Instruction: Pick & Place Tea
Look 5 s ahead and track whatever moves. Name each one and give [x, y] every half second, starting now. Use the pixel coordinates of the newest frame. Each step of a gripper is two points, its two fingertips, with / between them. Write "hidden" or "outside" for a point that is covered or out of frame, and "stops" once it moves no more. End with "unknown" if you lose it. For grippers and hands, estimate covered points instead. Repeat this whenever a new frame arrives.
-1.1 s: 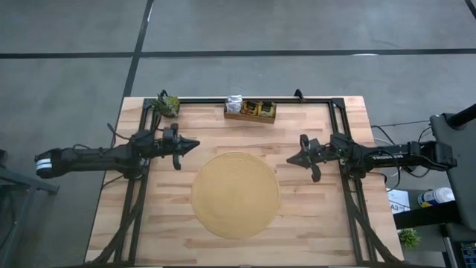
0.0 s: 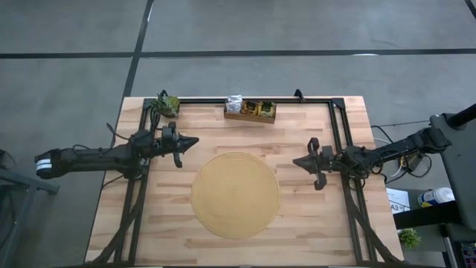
robot's left gripper: [198, 138]/[198, 138] [198, 137]/[198, 137] [198, 137]/[198, 137] [196, 137]/[196, 137] [194, 139]/[194, 139] [194, 147]/[194, 147] [185, 147]/[185, 147] [183, 147]/[183, 147] [187, 150]/[187, 150] [189, 153]/[189, 153] [189, 154]/[189, 154]
robot's right gripper: [292, 161]/[292, 161] [296, 162]/[296, 162] [302, 157]/[302, 157] [302, 162]/[302, 161] [302, 164]/[302, 164] stops

